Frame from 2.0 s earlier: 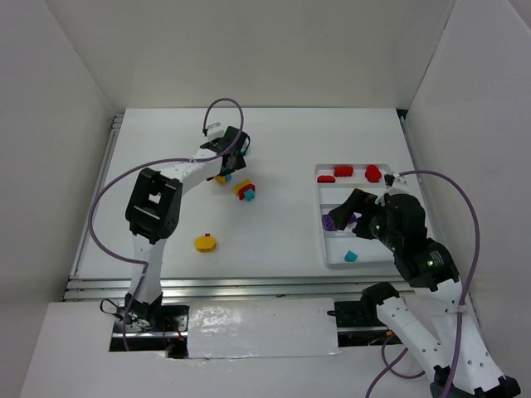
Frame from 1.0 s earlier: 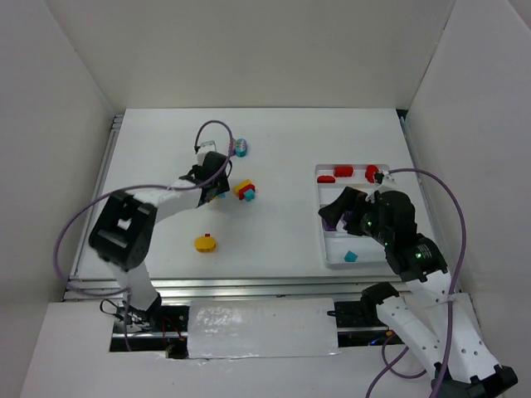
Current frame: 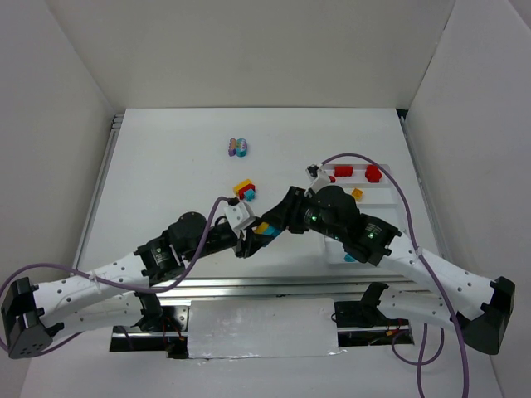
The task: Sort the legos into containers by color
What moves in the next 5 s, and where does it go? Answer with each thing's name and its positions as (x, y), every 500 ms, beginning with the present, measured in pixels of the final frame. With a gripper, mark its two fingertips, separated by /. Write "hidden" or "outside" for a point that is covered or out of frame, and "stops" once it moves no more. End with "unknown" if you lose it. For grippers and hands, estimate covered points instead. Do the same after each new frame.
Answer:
yellow rectangular brick: (261, 228) (260, 226) (259, 227) (263, 233) (272, 244) (273, 248) (270, 252) (269, 251) (265, 240) (256, 212) (238, 202)
long teal brick: (270, 235) (269, 232) (268, 232) (272, 238) (281, 254) (280, 259) (280, 257) (280, 255) (279, 246) (290, 207) (333, 211)
robot's left gripper: (265, 222)/(273, 237) (264, 219)/(273, 234) (257, 211)/(273, 234) (256, 209)/(273, 236) (273, 238)/(278, 268) (276, 251)/(278, 265) (275, 254)/(275, 268) (274, 252)/(274, 266) (269, 241)/(270, 254) (258, 214)/(264, 224) (236, 206)/(246, 212)
robot's right gripper: (263, 216)/(273, 217) (260, 216)/(271, 217) (259, 216)/(266, 216) (269, 219)/(275, 214) (272, 243)/(274, 233) (271, 249)/(271, 238) (276, 254)/(275, 242) (276, 253)/(275, 241) (276, 243)/(277, 232) (291, 198)/(299, 195) (338, 200)/(347, 204)

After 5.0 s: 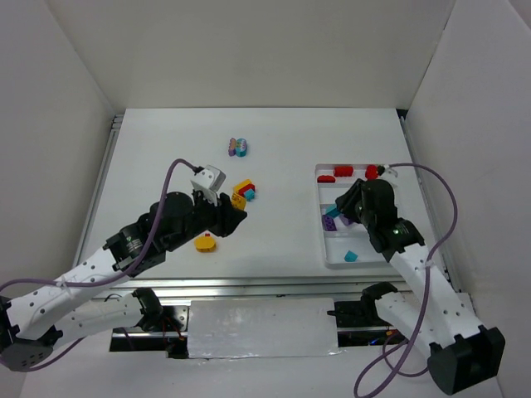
yellow rectangular brick: (238, 202) (241, 203) (244, 205) (251, 208) (271, 218) (289, 240) (296, 245) (291, 240) (336, 198) (336, 191) hidden
long teal brick: (334, 211) (334, 238) (334, 236) (341, 240) (348, 246) stops
robot's left gripper: (236, 206)/(246, 212) (237, 208)/(247, 214) (240, 211)/(251, 216) (244, 213)/(254, 218) (271, 221)/(278, 229) (291, 245)/(292, 256) (294, 239)/(298, 251) (283, 219)/(298, 247) (242, 209)/(269, 224) (206, 228)/(235, 237) (186, 224)/(216, 222)
robot's right gripper: (339, 200)/(347, 204) (336, 228)/(344, 234) (337, 226)/(344, 233) (332, 225)/(351, 242) (341, 203)/(362, 217) (303, 230)/(314, 227) (286, 236)/(293, 237) (288, 230)/(293, 231) (338, 192)/(344, 197) (338, 179)/(349, 187) (296, 172)/(321, 180)

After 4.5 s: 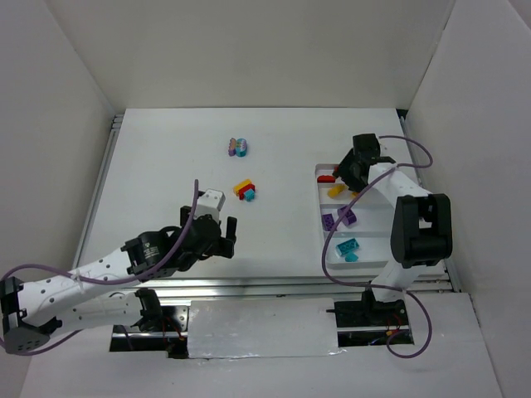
wide yellow brick: (242, 187) (242, 187) (242, 187) (242, 187) hidden (251, 209) (249, 228) (251, 224) (250, 219) stops
red arch brick: (246, 192) (246, 192) (246, 192) (246, 192) (248, 194) (258, 209) hidden hidden hidden (252, 221) (255, 225)
small teal brick: (249, 195) (249, 195) (249, 195) (249, 195) (251, 198) (263, 216) hidden hidden hidden (258, 224) (260, 229)
robot's left gripper: (205, 229)/(234, 237) (185, 223)/(215, 221) (189, 225)/(218, 226) (195, 226)/(222, 231) (194, 226)/(222, 230) (199, 216)/(225, 214) (237, 216)/(253, 214) (249, 224)/(258, 223) (252, 224)/(258, 223) (241, 212)/(248, 213) (245, 210)/(250, 215)
robot's right gripper: (337, 178)/(350, 188) (287, 172)/(313, 179) (238, 197)/(261, 187) (237, 197)/(257, 185) (238, 196)/(253, 187) (246, 216)/(260, 204) (245, 240)/(257, 222) (245, 235)/(257, 217) (243, 236)/(260, 213) (269, 231)/(287, 209) (263, 234)/(271, 223)

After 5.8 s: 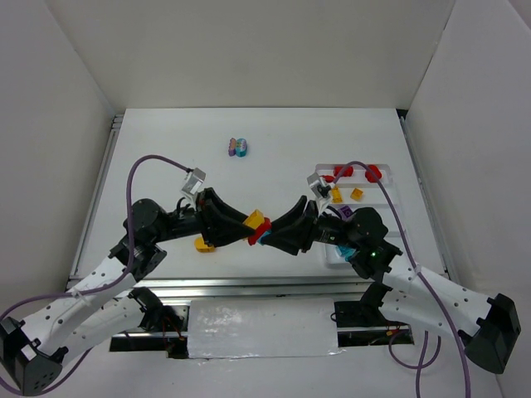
wide yellow brick: (253, 221) (251, 223) (249, 221) (241, 210) (226, 206) (221, 207) (231, 211) (246, 216) (258, 225) (267, 231) (267, 234)
red arch brick: (260, 231) (258, 233) (255, 231) (249, 219) (233, 215) (228, 217) (237, 221) (251, 227) (262, 235) (270, 242) (271, 243)
small teal brick: (264, 237) (263, 239) (260, 238) (276, 226) hidden hidden hidden (373, 246) hidden hidden hidden
robot's left gripper: (254, 222)/(254, 230) (252, 217)/(255, 236) (256, 224)/(257, 233) (247, 215)/(251, 222) (224, 207)/(233, 210) (220, 213)/(230, 216) (220, 213)/(230, 216) (250, 223)/(256, 229) (271, 233)/(272, 240) (272, 236)/(272, 243) (270, 230)/(272, 247)
robot's right gripper: (261, 237)/(261, 228) (260, 239)/(260, 231) (256, 237)/(257, 229) (274, 229)/(276, 223) (347, 210)/(353, 218) (379, 232)/(382, 242) (370, 228)/(378, 255) (333, 200)/(345, 214) (280, 245)/(283, 231) (273, 235)/(275, 229) (274, 239)/(275, 231)

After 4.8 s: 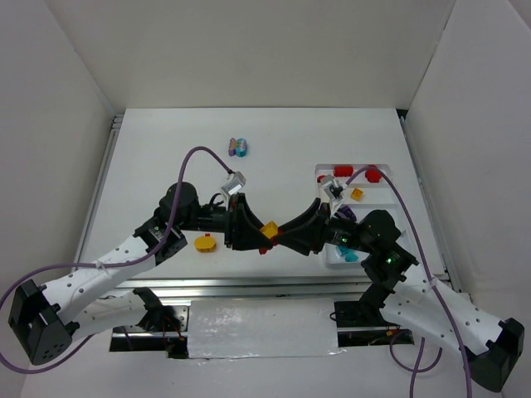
wide yellow brick: (267, 231) (266, 237) (262, 239) (243, 232) (217, 219) (215, 228) (216, 229) (227, 227) (281, 202) (322, 186) (336, 190)
red arch brick: (270, 242) (271, 245) (271, 246) (304, 223) (357, 186) (364, 176) (357, 176) stops
robot's left gripper: (272, 236)/(272, 243) (266, 230)/(268, 242) (268, 234)/(269, 241) (236, 202)/(242, 207) (213, 209)/(222, 213) (213, 220)/(222, 224) (215, 221)/(223, 225) (223, 219)/(230, 224) (279, 201)/(286, 204) (322, 180)/(329, 184) (330, 176)/(343, 184)
robot's right gripper: (274, 237)/(275, 230) (275, 241)/(276, 232) (272, 242)/(273, 234) (292, 220)/(297, 216) (367, 177)/(373, 185) (368, 168)/(374, 175) (356, 162)/(368, 175) (345, 147)/(364, 165) (345, 179)/(366, 193) (349, 189)/(370, 202) (347, 195)/(368, 207)

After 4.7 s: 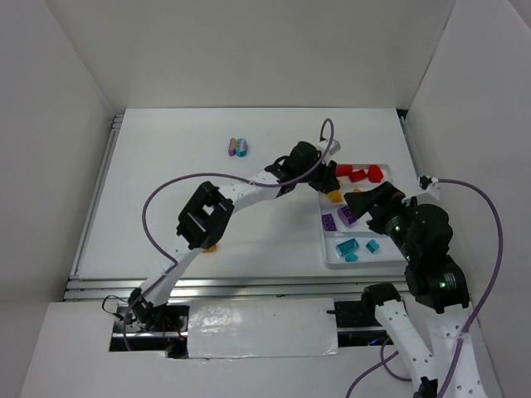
yellow oval brick with small red piece: (205, 243) (205, 243) (205, 243) (205, 243) (206, 243) (209, 243) (227, 243) (251, 246) (269, 248) stops
robot's left gripper: (331, 182)/(338, 186) (325, 177)/(342, 187) (290, 162)/(314, 169) (194, 220)/(221, 210) (184, 243)/(210, 233) (192, 247)/(216, 239) (201, 243)/(221, 239) (258, 245)/(271, 258) (266, 240)/(277, 259) stops
robot's right gripper: (347, 193)/(368, 205) (346, 197)/(367, 208) (340, 197)/(362, 209) (310, 206)/(334, 216) (302, 206)/(326, 214) (301, 205)/(324, 213) (298, 206)/(321, 214) (276, 219)/(292, 223) (273, 232)/(286, 233) (271, 245)/(278, 245) (271, 245)/(274, 245)

